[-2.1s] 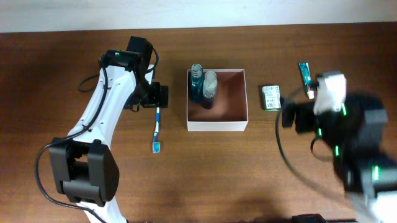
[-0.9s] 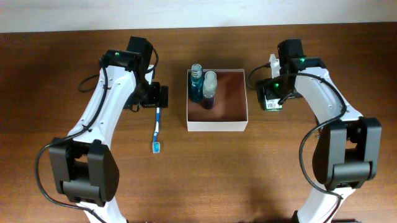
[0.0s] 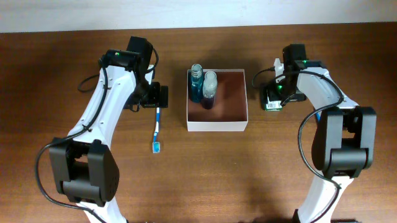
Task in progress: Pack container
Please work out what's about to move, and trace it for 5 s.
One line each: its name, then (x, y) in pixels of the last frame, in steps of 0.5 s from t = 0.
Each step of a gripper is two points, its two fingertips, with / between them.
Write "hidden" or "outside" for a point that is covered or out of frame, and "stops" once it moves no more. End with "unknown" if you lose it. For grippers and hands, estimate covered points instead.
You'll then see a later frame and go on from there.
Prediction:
green and white soap box: (271, 98) (271, 98) (273, 98) (275, 90) (267, 81) (247, 93) (233, 104) (238, 110) stops
robot's right gripper: (262, 100)/(288, 98) (261, 103)/(286, 100) (267, 101)/(276, 100) (272, 90)/(281, 90) (251, 81)/(261, 82) (232, 83)/(243, 84) (222, 87)/(245, 87) (252, 73)/(280, 78) (300, 80)/(329, 86) (299, 96)/(328, 99) (300, 118)/(328, 118)

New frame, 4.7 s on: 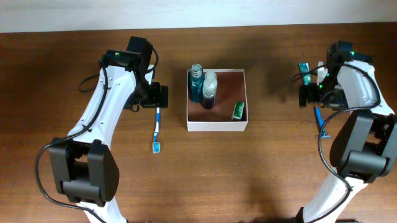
blue disposable razor: (321, 123) (321, 123) (321, 123) (318, 123) (306, 103) (270, 85) (227, 85) stops
robot's right gripper: (302, 108)/(331, 110) (297, 122)/(325, 122) (300, 121)/(327, 123) (311, 123)/(317, 124) (312, 104)/(312, 104) (256, 77)/(256, 77) (230, 75)/(243, 76) (275, 64)/(295, 70) (287, 74)/(311, 74) (291, 75)/(315, 74) (293, 80)/(315, 80)

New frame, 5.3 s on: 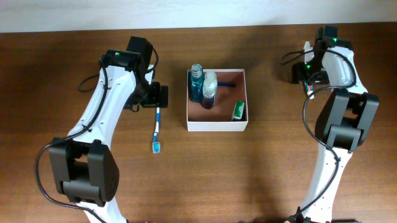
teal toothpaste tube: (306, 80) (304, 76) (288, 62) (248, 62) (230, 68) (231, 70) (229, 73) (230, 82) (228, 106) stops
robot's right gripper: (293, 82)/(312, 82) (301, 85)/(303, 85) (292, 60)/(293, 60) (232, 67)/(232, 67) (228, 70)/(229, 70) (228, 71)/(228, 71) (224, 75)/(225, 75) (225, 73)/(230, 76) (238, 68)/(245, 72) (285, 58)/(313, 68) (312, 61)/(340, 72)

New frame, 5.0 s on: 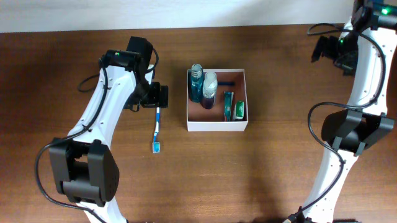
blue and white toothbrush: (157, 129) (157, 129) (157, 129) (157, 129) (157, 129) (155, 105) (178, 71) (215, 80) (216, 96) (216, 103) (215, 104)
robot's left gripper: (134, 106)/(164, 105) (138, 101)/(167, 100) (143, 120)/(167, 118) (145, 127)/(167, 125) (155, 124)/(159, 124) (156, 106)/(157, 105) (173, 44)/(174, 45) (243, 75)/(244, 76) (235, 91)/(235, 91) (218, 82)/(233, 98) (233, 62)/(253, 81)

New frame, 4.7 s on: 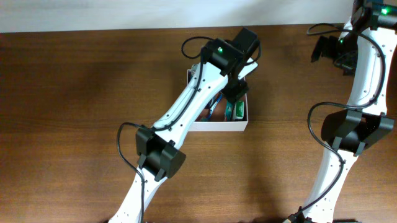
robot's left gripper: (221, 80)/(238, 96) (205, 55)/(235, 76) (136, 71)/(176, 82) (79, 157)/(125, 152) (80, 173)/(124, 166) (102, 125)/(143, 128) (109, 129)/(144, 133) (102, 136)/(138, 139) (105, 140)/(139, 142) (101, 141)/(135, 142) (101, 141)/(135, 142)

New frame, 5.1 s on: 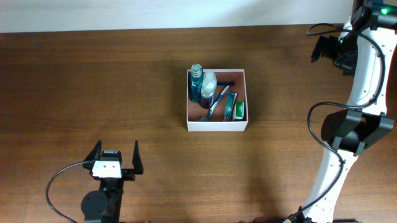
robot's right gripper: (312, 61)/(341, 73) (312, 61)/(341, 73) (297, 45)/(330, 53) (315, 45)/(360, 49) (321, 90)/(366, 95) (296, 122)/(332, 124) (289, 129)/(323, 128) (284, 130)/(316, 129) (278, 135)/(309, 135) stops

